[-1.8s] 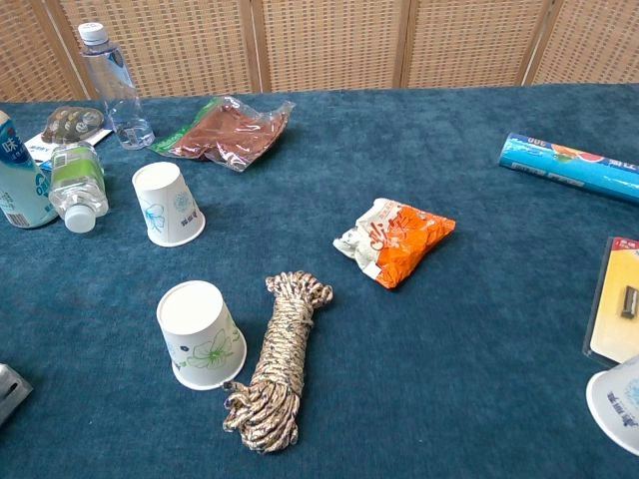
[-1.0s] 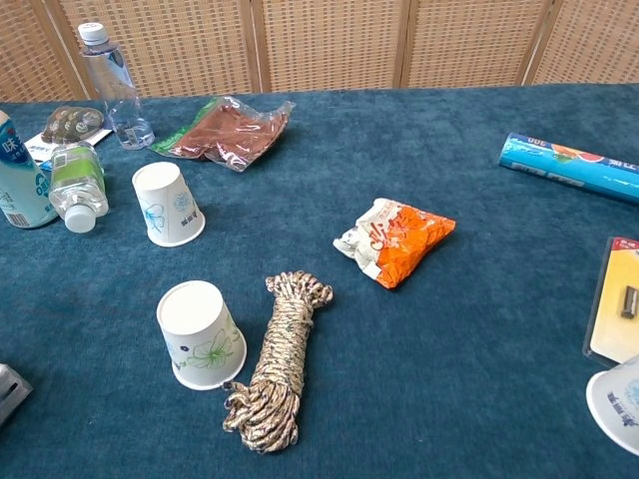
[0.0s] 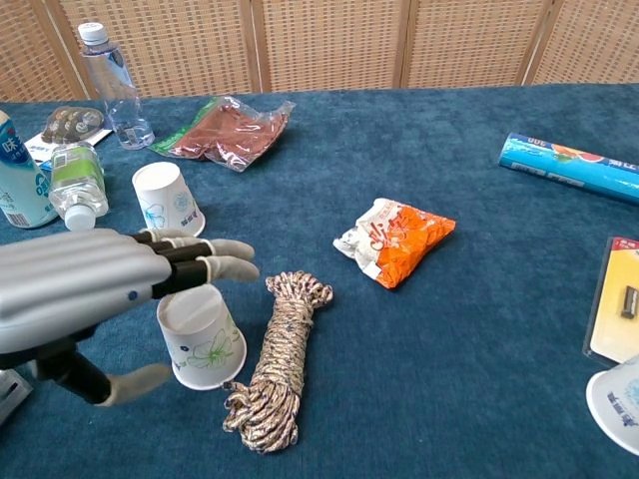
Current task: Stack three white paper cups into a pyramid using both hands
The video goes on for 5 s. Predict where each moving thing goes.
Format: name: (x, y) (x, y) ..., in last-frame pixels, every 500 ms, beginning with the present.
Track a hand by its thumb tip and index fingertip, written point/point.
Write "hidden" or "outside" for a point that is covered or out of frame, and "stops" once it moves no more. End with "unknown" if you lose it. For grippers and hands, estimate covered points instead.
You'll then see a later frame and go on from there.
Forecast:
white paper cup with green flower: (201, 335) (201, 335) (189, 345) (185, 310) (211, 224) (267, 171) (311, 155) (342, 155) (358, 163) stops
left robot hand: (167, 371)/(256, 273) (180, 371)/(261, 276) (198, 368)/(244, 316) (210, 316)/(233, 296) (237, 218)/(257, 201) (294, 161)/(310, 144) (335, 145)/(347, 130) (365, 147)/(373, 133) (377, 158)/(388, 139) (375, 159)/(394, 118) (374, 126)/(398, 65)

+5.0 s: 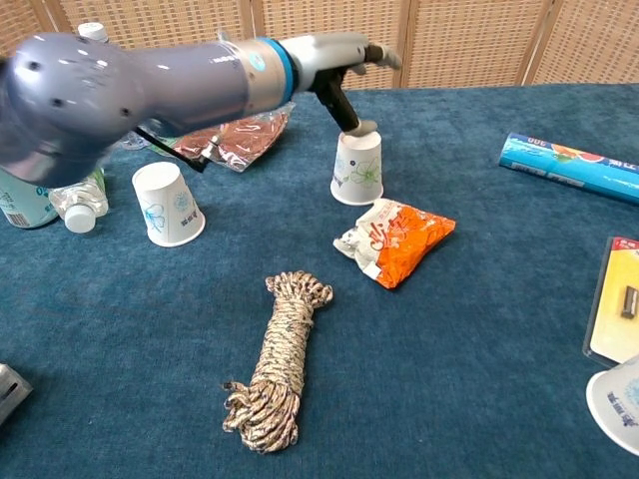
white paper cup with green flower: (633, 405) (633, 405) (633, 405) (633, 405) (633, 405) (634, 403) (612, 335) (570, 266) (499, 206) (439, 163) (405, 150)
left robot hand: (374, 126)/(398, 65) (278, 48)/(310, 0) (141, 35)/(179, 0) (27, 28)/(70, 0) (9, 43)/(50, 0) outside outside outside outside outside outside
right robot hand: outside outside outside outside (637, 414)/(610, 326) (637, 411)/(610, 362) (637, 341)/(584, 294) (610, 270)/(537, 229) (535, 206)/(465, 175) (466, 160)/(410, 138) (422, 146)/(377, 130)

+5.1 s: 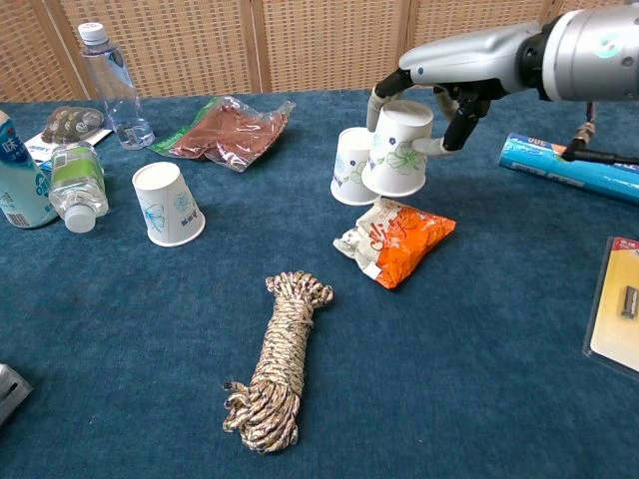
white paper cup with green flower: (398, 149) (410, 147) (409, 151) (407, 159) (408, 166) stops
left robot hand: outside outside outside outside outside outside outside (28, 208)/(100, 118) (27, 211)/(96, 124) (41, 208)/(103, 127) (83, 206)/(138, 132)
right robot hand: (414, 145)/(371, 129) (424, 141)/(384, 129) (421, 146)/(384, 134) (418, 155)/(382, 143) (423, 158)/(382, 138) (441, 147)/(394, 117) (493, 126)/(440, 85) (560, 89)/(506, 26) (600, 49)/(554, 1) (595, 32)/(557, 0) (602, 37)/(566, 0)

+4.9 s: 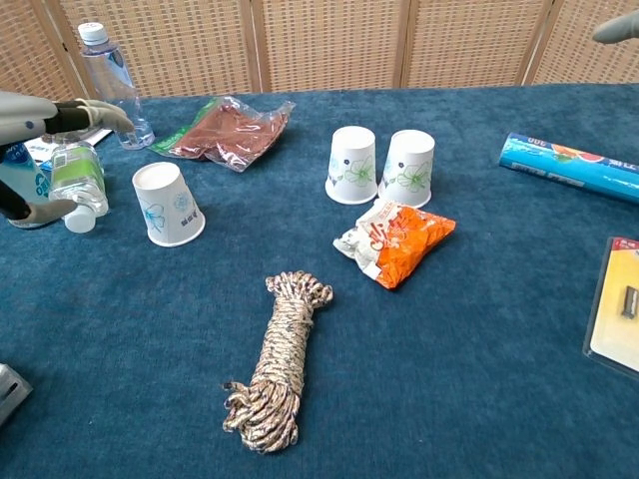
white paper cup with blue flower: (168, 205) (168, 205) (168, 205) (166, 206) (171, 191) (204, 127) (282, 89) (350, 87) (381, 100) (387, 105) (392, 105)
left robot hand: (74, 205)/(131, 129) (119, 212)/(168, 145) (146, 217)/(187, 164) (164, 218)/(195, 185) (172, 195)/(196, 175) (204, 126)/(229, 109) (287, 87)/(307, 72) (360, 86)/(377, 73) (395, 101)/(409, 89) (401, 111)/(417, 97) (406, 111)/(428, 90)
right robot hand: (595, 36)/(559, 0) (628, 39)/(594, 0) outside outside outside outside outside outside outside outside outside

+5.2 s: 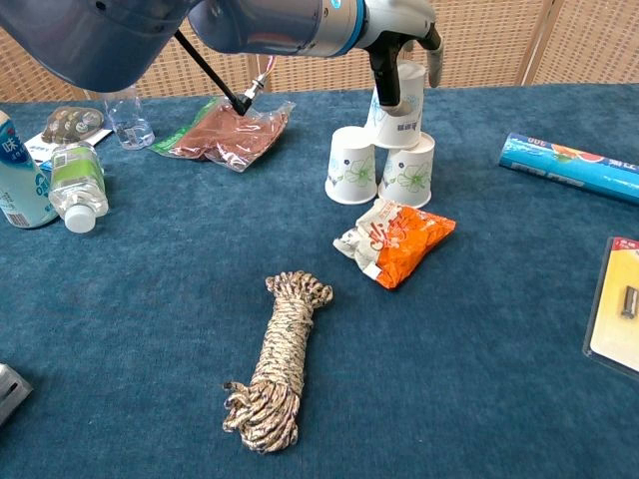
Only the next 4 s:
left robot hand: (410, 109)/(434, 85) (405, 110)/(428, 89) (403, 111)/(432, 84) (399, 109)/(437, 63) (368, 67)/(409, 19) (241, 24)/(290, 0) outside outside outside

